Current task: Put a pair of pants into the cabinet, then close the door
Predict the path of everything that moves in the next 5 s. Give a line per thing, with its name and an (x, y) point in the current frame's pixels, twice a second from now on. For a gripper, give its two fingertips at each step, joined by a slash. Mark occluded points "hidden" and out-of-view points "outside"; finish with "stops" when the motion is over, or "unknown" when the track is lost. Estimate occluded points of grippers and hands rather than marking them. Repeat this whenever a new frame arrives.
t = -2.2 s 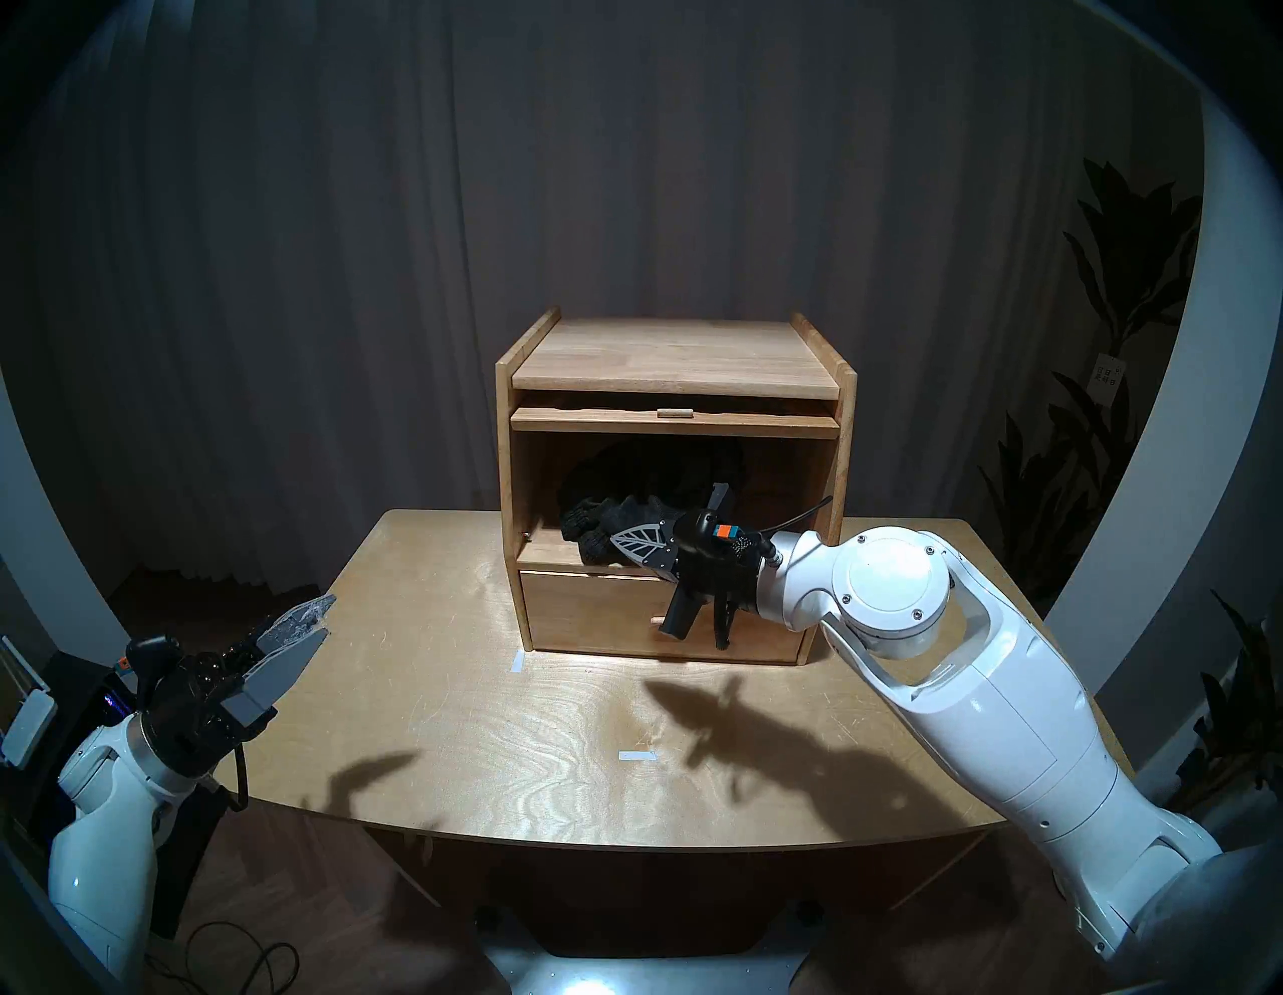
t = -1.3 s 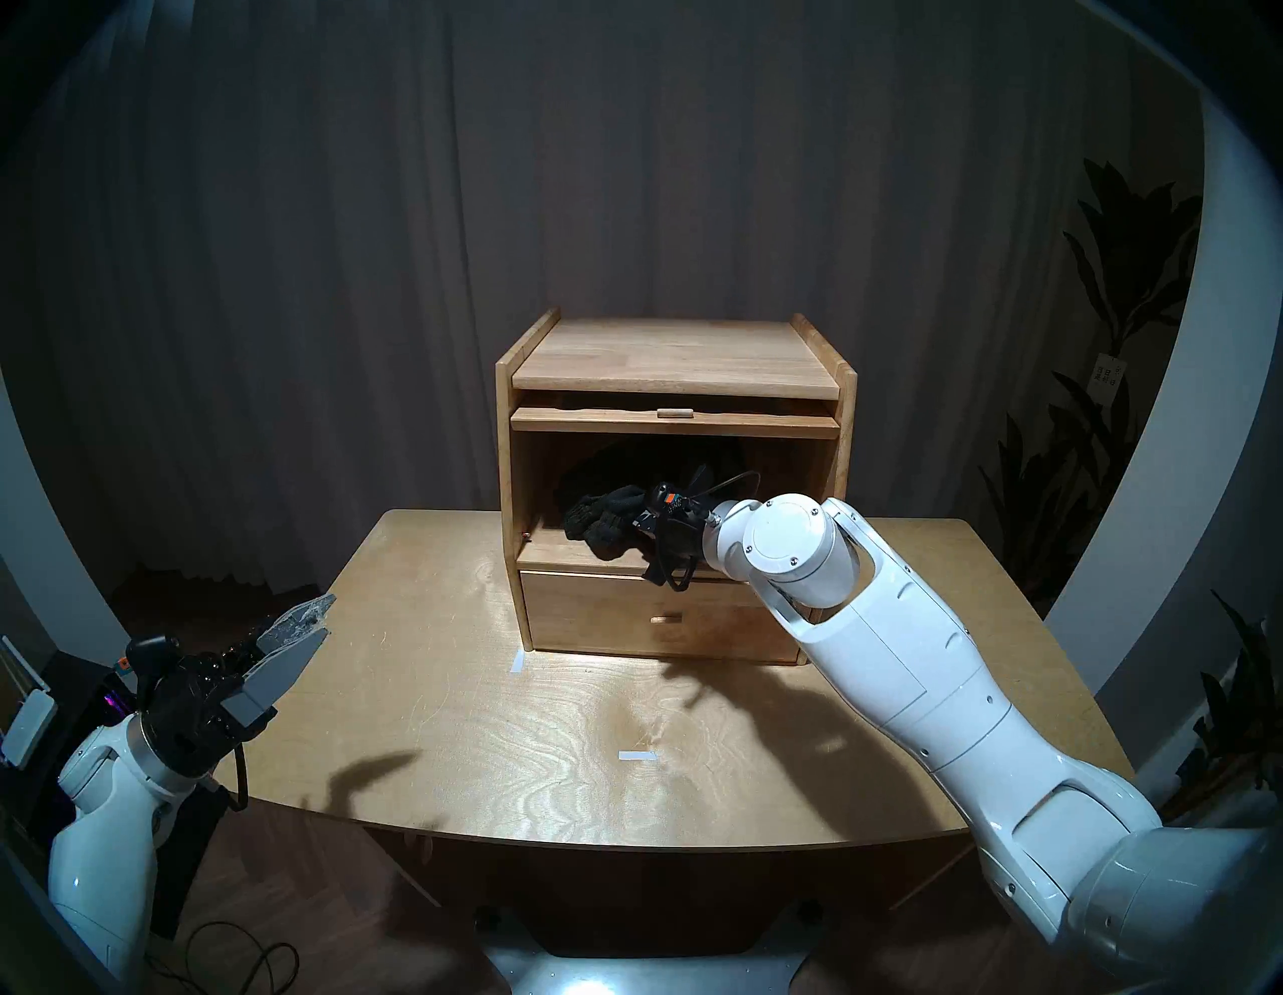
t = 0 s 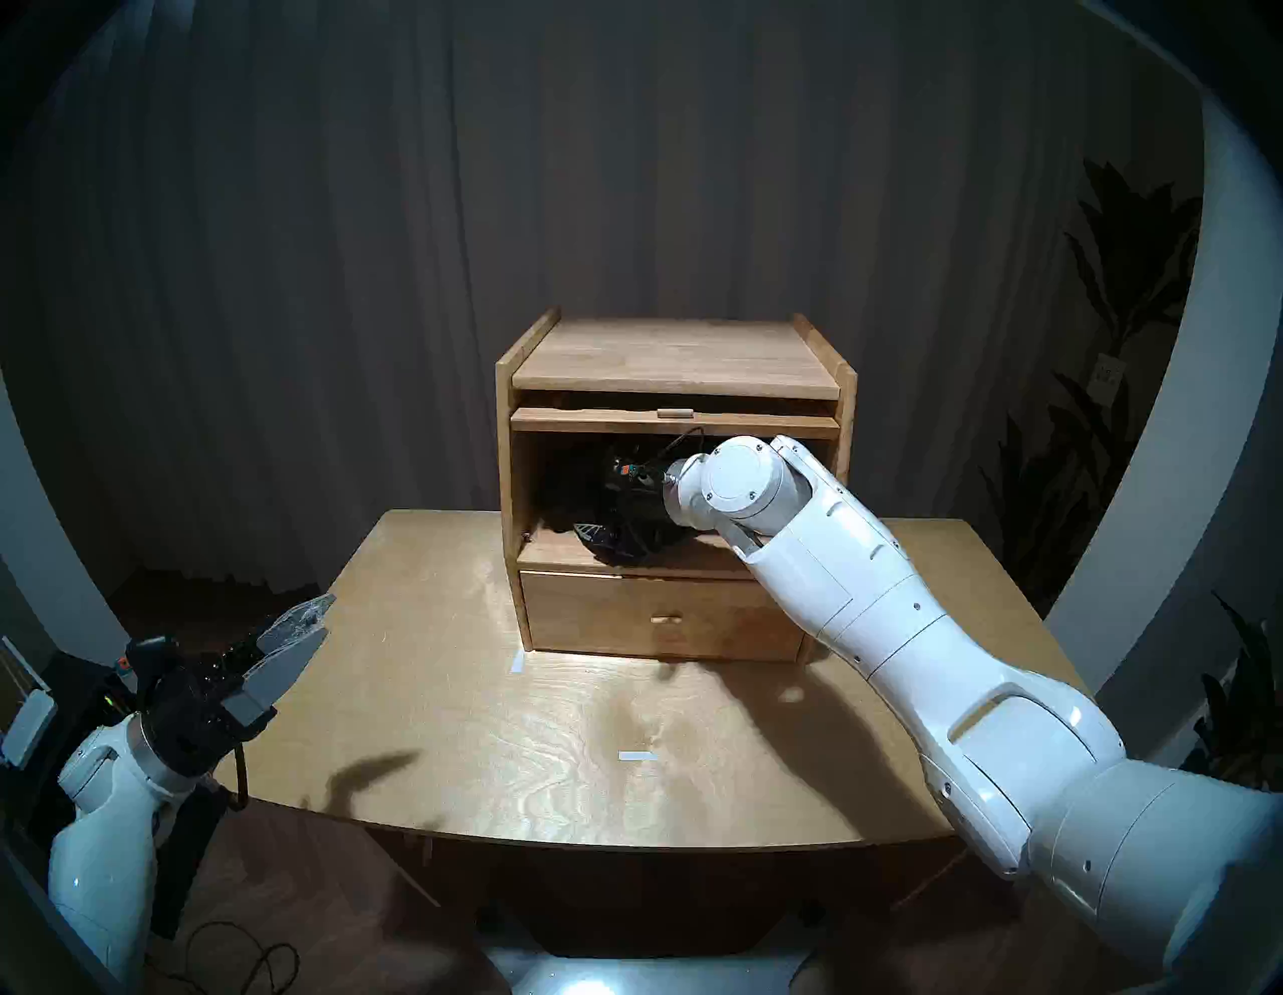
black pants: (618, 494) (621, 503) (641, 485) (641, 479) (642, 485) (644, 493) (640, 492) (652, 481) (653, 479) (646, 483) (658, 483)
robot's right gripper: (588, 469)/(576, 519) (605, 482)/(595, 540) (641, 487)/(641, 489) (637, 470)/(637, 472) (640, 502)/(639, 504) (616, 505)/(615, 507) (611, 531)/(611, 533) (650, 482)/(649, 483) (646, 476)/(645, 478) (609, 512)/(608, 513) (659, 490)/(658, 490)

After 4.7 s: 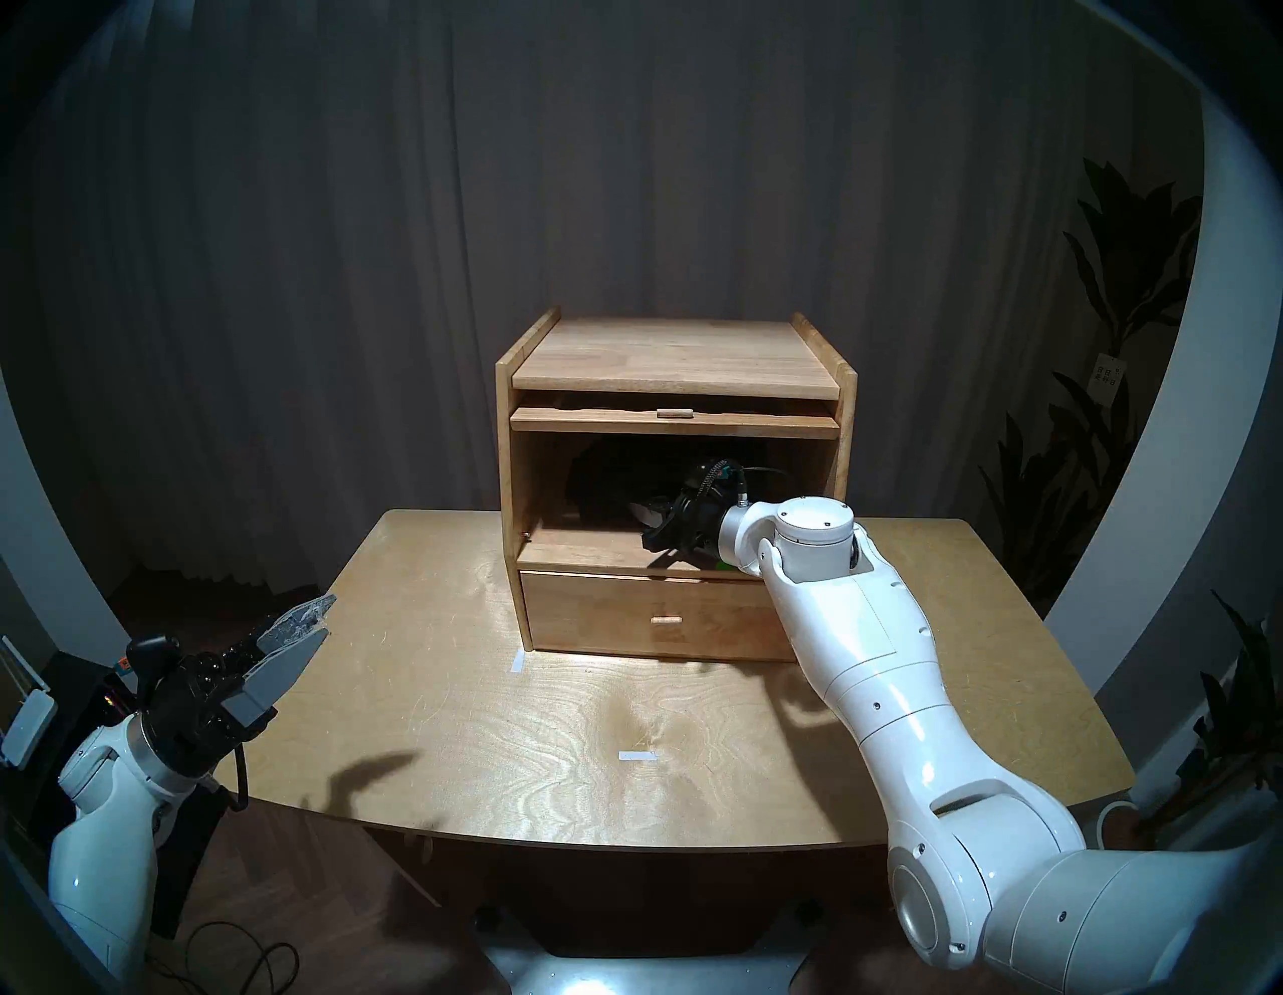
black pants: (645, 483) (666, 483) (670, 479) (675, 474) (673, 472) (660, 479) (646, 486) (643, 492) stops
robot's right gripper: (625, 503)/(624, 504) (640, 488)/(638, 488) (677, 462)/(676, 461) (694, 452)/(692, 451) (679, 432)/(678, 432) (575, 472)/(574, 472) (537, 508)/(535, 508) (620, 505)/(567, 508) (694, 462)/(639, 464) (590, 548)/(548, 557) (612, 535)/(610, 536)

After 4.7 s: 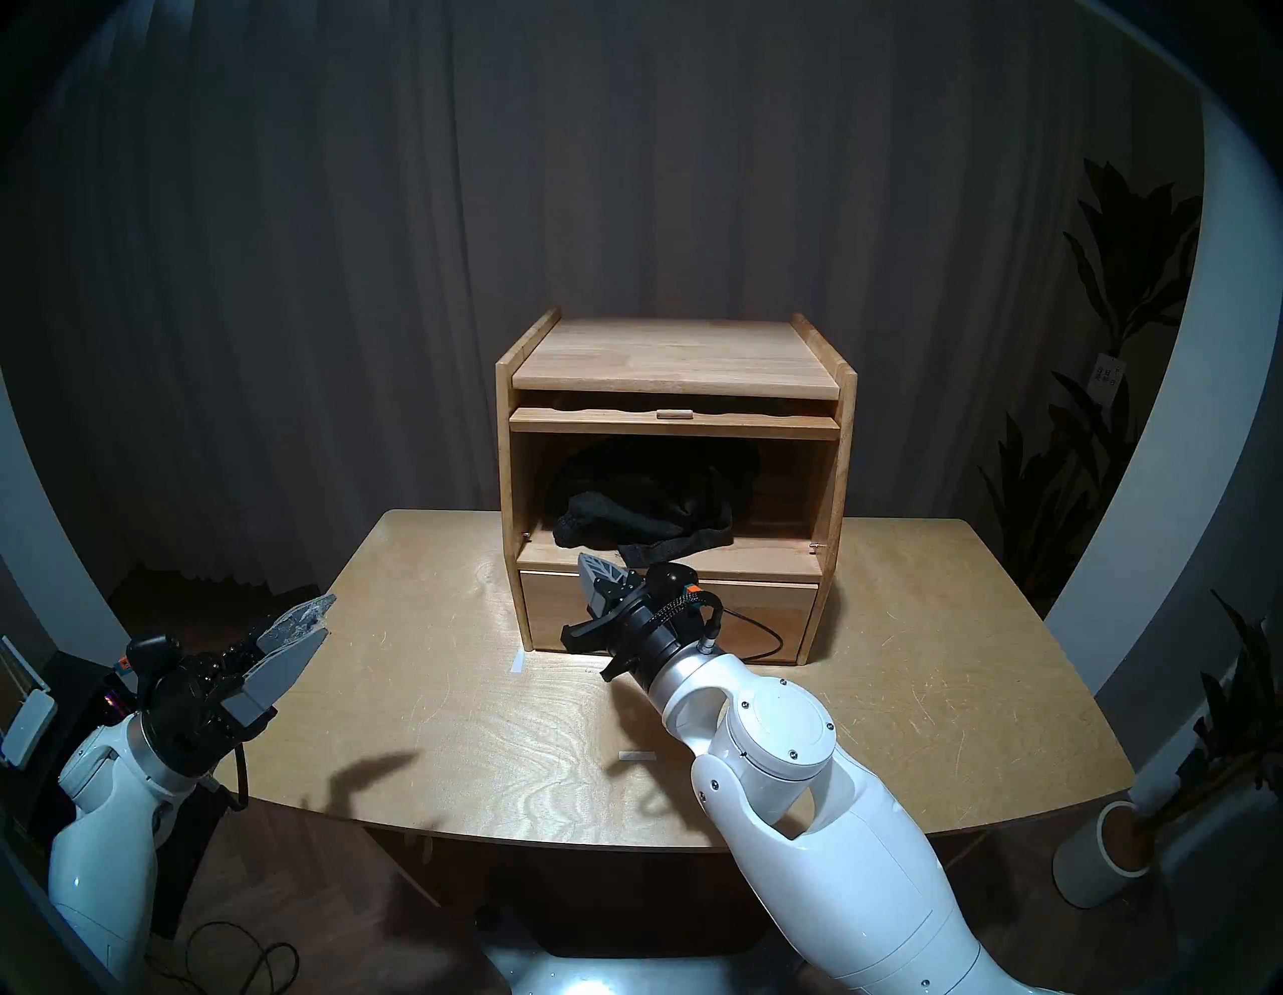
black pants: (649, 497) (649, 495) (649, 492) (650, 489) (660, 485) (672, 483) stops
robot's right gripper: (580, 558)/(578, 558) (617, 527)/(615, 528) (644, 498)/(642, 498) (672, 469)/(670, 469) (704, 453)/(703, 454) (685, 445)/(683, 446) (618, 463)/(616, 464) (589, 493)/(588, 494) (406, 500)/(405, 502) (483, 189)/(480, 191) (790, 137)/(787, 138)

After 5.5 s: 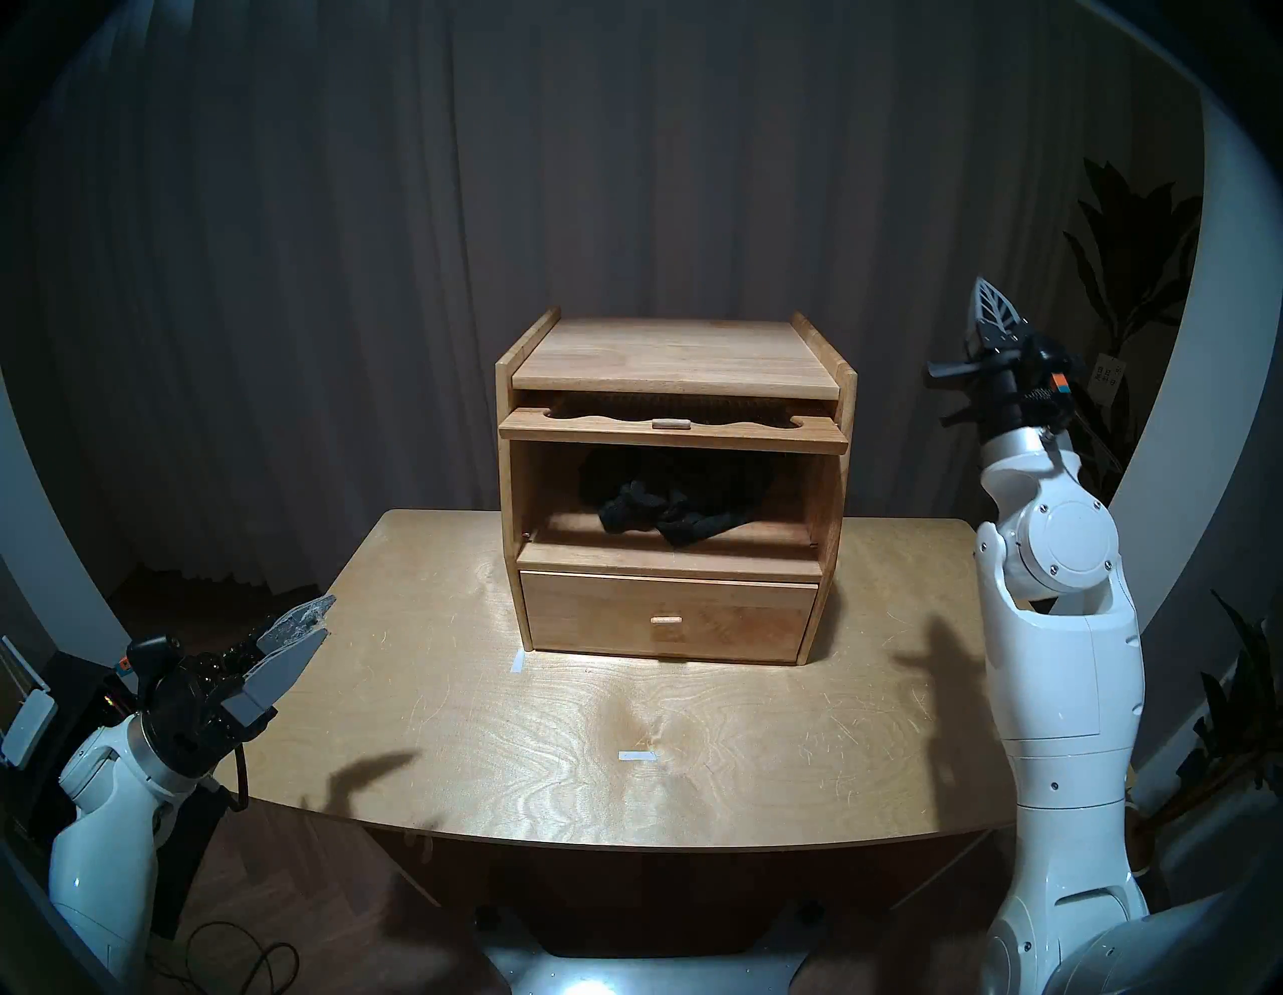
robot's left gripper: (334, 601)/(325, 632) (334, 601)/(325, 632) (336, 599)/(330, 634) (383, 561)/(401, 645) (418, 466)/(447, 563) (466, 412)/(503, 507) (506, 401)/(545, 490) (589, 407)/(636, 493) (586, 378)/(638, 453) (593, 420)/(627, 496) (595, 393)/(617, 471)
robot's right gripper: (979, 272)/(976, 272) (1026, 437)/(1024, 437) (1003, 489)/(941, 478) (932, 520)/(874, 511) (908, 553)/(852, 545) (963, 569)/(906, 558) (996, 565)/(938, 551) (985, 557)/(928, 544) (943, 553)/(887, 541) (921, 555)/(866, 544) (932, 564)/(878, 551)

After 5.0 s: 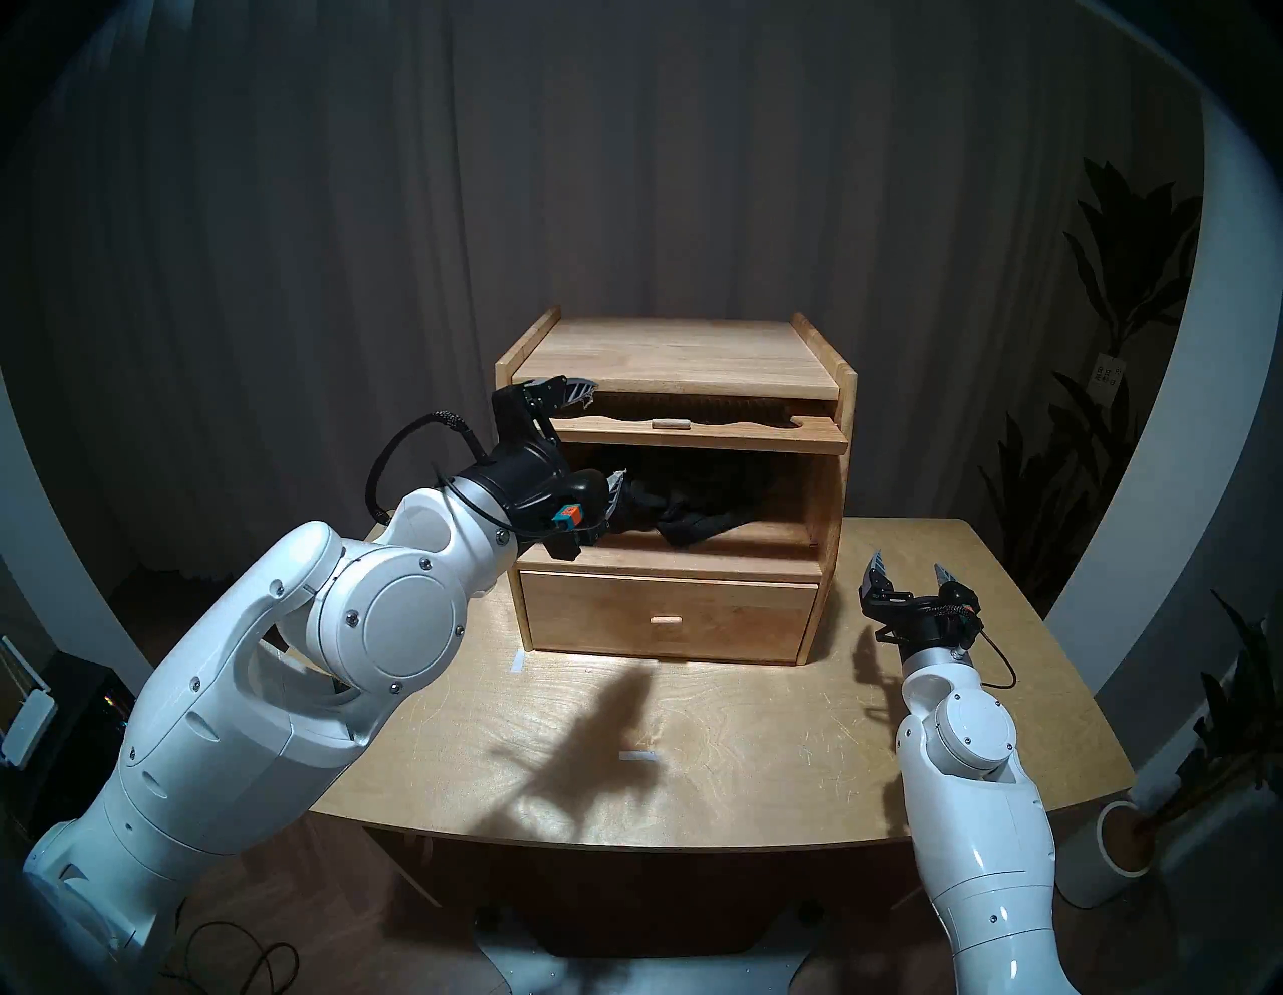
robot's left gripper: (595, 393)/(617, 471) (609, 354)/(622, 435) (663, 389)/(661, 463) (631, 399)/(624, 466) (610, 425)/(603, 490) (580, 360)/(574, 428) (588, 414)/(581, 477) (583, 410)/(573, 470) (596, 393)/(589, 440) (635, 432)/(634, 444) (590, 429)/(590, 431)
robot's right gripper: (932, 564)/(878, 551) (936, 576)/(883, 562) (936, 580)/(882, 566) (936, 578)/(881, 565) (938, 578)/(881, 567) (957, 577)/(897, 566) (989, 588)/(925, 575) (1031, 599)/(963, 581) (1055, 629)/(986, 608) (1031, 627)/(960, 607) (1054, 600)/(982, 589)

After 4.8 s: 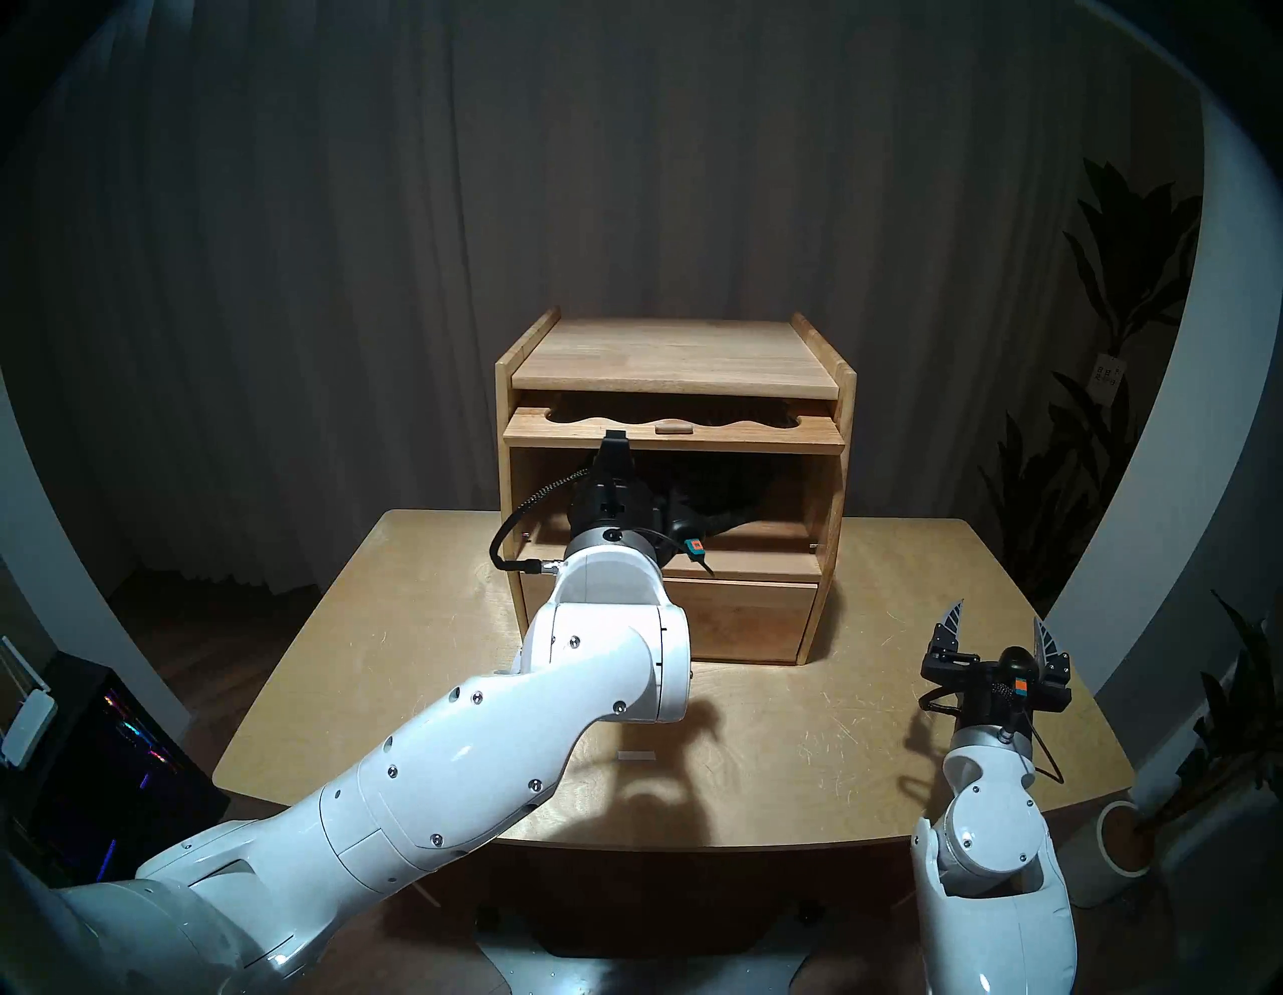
robot's left gripper: (611, 444)/(611, 446) (597, 394)/(597, 456) (615, 394)/(608, 440) (619, 396)/(616, 409) (615, 400)/(614, 411) (613, 412)/(613, 419) (608, 420)/(609, 425) (608, 437)/(608, 443) (601, 427)/(601, 429) (606, 416)/(605, 419) (613, 375)/(609, 433)
robot's right gripper: (1033, 618)/(962, 602) (1061, 580)/(991, 577) (1073, 571)/(1003, 570) (1099, 579)/(1028, 577) (1089, 581)/(1018, 581) (1080, 572)/(1008, 573) (1077, 576)/(1006, 577) (1061, 576)/(990, 578) (1074, 575)/(1004, 577) stops

